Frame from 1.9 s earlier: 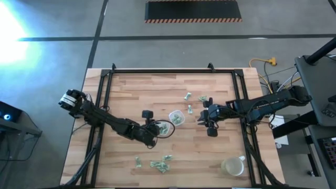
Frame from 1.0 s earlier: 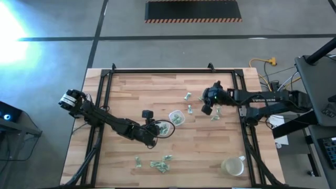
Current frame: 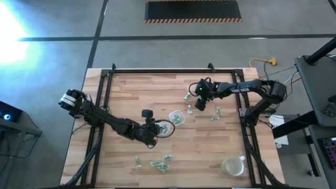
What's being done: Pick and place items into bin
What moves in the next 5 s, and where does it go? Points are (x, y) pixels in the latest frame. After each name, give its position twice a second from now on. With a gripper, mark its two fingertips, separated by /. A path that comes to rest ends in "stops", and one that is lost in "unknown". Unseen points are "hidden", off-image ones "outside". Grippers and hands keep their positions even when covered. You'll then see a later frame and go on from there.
green wrapped candy: hidden hidden hidden hidden hidden (188, 110) (183, 115) (179, 118) stops
robot's left gripper: (160, 121)/(161, 125) (160, 121)/(161, 125) (160, 121)/(161, 125) (160, 121)/(161, 125) (160, 121)/(160, 125) (160, 121)/(160, 125) (160, 121)/(161, 125) (160, 121)/(160, 126) (160, 121)/(160, 126) (160, 121)/(160, 126) (158, 134)/(158, 139)
robot's right gripper: (198, 102)/(201, 97) (201, 101)/(205, 96) (202, 100)/(204, 97) (201, 99)/(201, 98) (196, 102)/(196, 101) (186, 114)/(186, 113) (181, 119)/(181, 118) (179, 119)/(179, 118) (179, 117)/(179, 117) (179, 119)/(179, 115) (184, 120)/(183, 115)

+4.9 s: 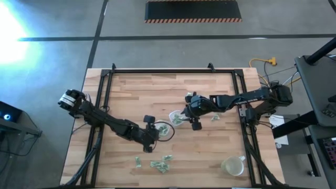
robot's left gripper: (160, 131)/(159, 136) (150, 146)/(149, 151) (141, 158)/(141, 163) (141, 162)/(140, 167) (137, 157)/(138, 161) (134, 157)/(135, 162) (135, 158)/(136, 163) (135, 159)/(136, 161) (138, 161)/(138, 161) (154, 141)/(154, 141) (161, 126)/(161, 126)
robot's right gripper: (183, 120)/(181, 115) (194, 124)/(193, 119) (197, 126)/(196, 122) stops

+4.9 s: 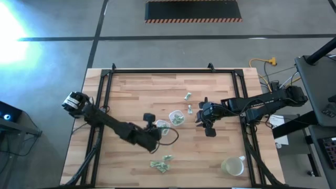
green wrapped candy: (190, 109) (190, 109) (190, 109) (190, 109) (190, 109) hidden hidden hidden hidden (187, 109) (183, 111)
robot's left gripper: (160, 128)/(160, 128) (160, 124)/(160, 124) (161, 121)/(161, 124) (160, 118)/(161, 121) (159, 120)/(159, 123) stops
robot's right gripper: (197, 126)/(196, 123) (197, 126)/(196, 123) (196, 119)/(196, 117) (194, 108)/(194, 105) (191, 107)/(192, 104) (188, 110)/(190, 105) (192, 108)/(194, 104) (193, 107)/(194, 105) (192, 106)/(192, 105) (190, 108)/(190, 108) (182, 113)/(182, 113)

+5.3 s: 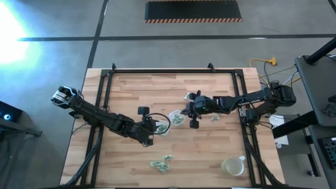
robot's left gripper: (158, 121)/(159, 124) (159, 121)/(159, 124) (158, 121)/(159, 124) (157, 133)/(157, 136) (153, 153)/(152, 156) (155, 161)/(154, 164) (157, 164)/(156, 167) (156, 162)/(155, 166) (155, 161)/(155, 161) (155, 155)/(155, 156) (158, 136)/(158, 136)
robot's right gripper: (181, 113)/(181, 112) (178, 115)/(178, 113) (180, 112)/(180, 110) (188, 112)/(188, 108) (194, 115)/(194, 112) stops

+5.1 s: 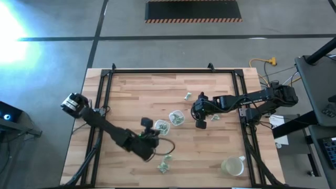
robot's left gripper: (160, 130)/(160, 131) (161, 124)/(161, 125) (160, 123)/(160, 126) stops
robot's right gripper: (193, 115)/(193, 113) (193, 115)/(193, 113) (193, 115)/(193, 113) (188, 108)/(189, 106) (190, 96)/(190, 93) (188, 96)/(189, 92) (185, 97)/(187, 92) (187, 98)/(189, 93) (189, 101)/(191, 96) stops

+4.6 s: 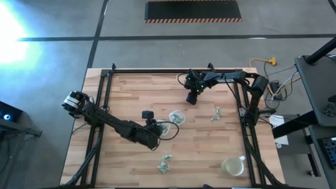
green wrapped candy: hidden hidden hidden (185, 107) (179, 118) (175, 121) (174, 119) stops
robot's left gripper: (160, 122)/(161, 126) (160, 122)/(161, 126) (160, 122)/(161, 126) (160, 122)/(161, 126) (157, 122)/(157, 126) (149, 129)/(149, 133) (146, 136)/(146, 141) stops
robot's right gripper: (190, 100)/(191, 97) (191, 99)/(191, 99) (189, 98)/(189, 98) (185, 105)/(185, 104) (178, 124)/(178, 123) (176, 122)/(175, 122) (176, 117)/(176, 116) (175, 117)/(175, 116) (174, 118)/(174, 117) (174, 119)/(174, 114) (182, 117)/(181, 111)

